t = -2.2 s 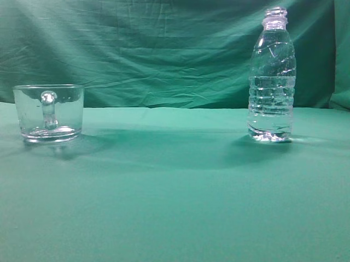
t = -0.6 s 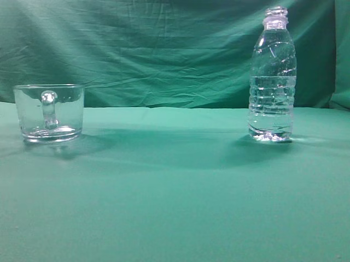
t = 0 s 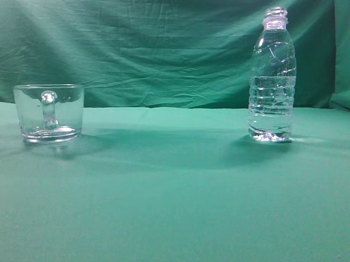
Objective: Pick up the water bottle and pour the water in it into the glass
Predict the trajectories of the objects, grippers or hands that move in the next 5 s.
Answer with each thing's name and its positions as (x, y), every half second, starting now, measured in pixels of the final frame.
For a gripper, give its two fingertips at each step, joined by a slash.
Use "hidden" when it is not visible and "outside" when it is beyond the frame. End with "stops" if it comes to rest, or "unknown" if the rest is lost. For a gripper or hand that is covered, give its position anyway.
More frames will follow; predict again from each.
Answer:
clear plastic water bottle: (272, 78) (272, 78) (272, 78) (272, 78) (271, 78) (270, 75) (263, 53) (234, 21) (179, 30) (134, 53) (128, 61)
robot's right gripper: outside outside (286, 14)/(326, 24) (255, 68)/(292, 76) (245, 96)/(272, 99) (251, 98)/(267, 98) (246, 60)/(262, 61) (218, 14)/(232, 11) (173, 46)/(183, 37) (135, 78)/(143, 67) (140, 79)/(142, 65)

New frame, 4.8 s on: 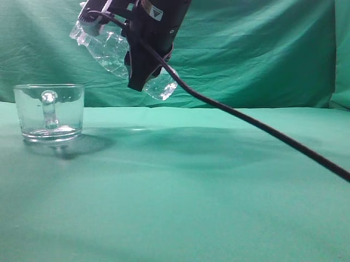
clear plastic water bottle: (126, 62) (128, 59) (121, 55) (113, 53) (114, 52) (116, 50) (117, 51) (122, 50) (124, 50) (124, 50) (127, 49)
robot's right gripper: (136, 81)/(141, 68) (142, 76)/(142, 62) (136, 74)/(136, 59) (127, 70)/(124, 55) (128, 68)/(125, 53) (133, 67)/(130, 51) (135, 66)/(131, 51) (139, 65)/(135, 50) (141, 65)/(136, 49) (141, 64)/(137, 49) (144, 63)/(140, 48)

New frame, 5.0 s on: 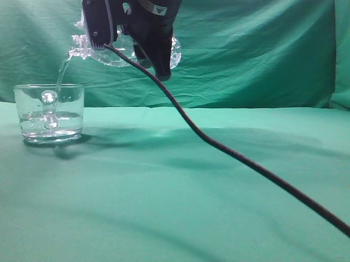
clear plastic water bottle: (127, 49) (118, 50) (193, 24) (252, 14) (269, 42) (282, 69) (266, 76) stops
robot's right gripper: (144, 63)/(140, 48) (124, 72)/(132, 60) outside outside (281, 16)/(294, 17) (265, 96)/(276, 95) (247, 98)/(258, 97) (246, 96)/(264, 98) (245, 32)/(271, 46) outside outside

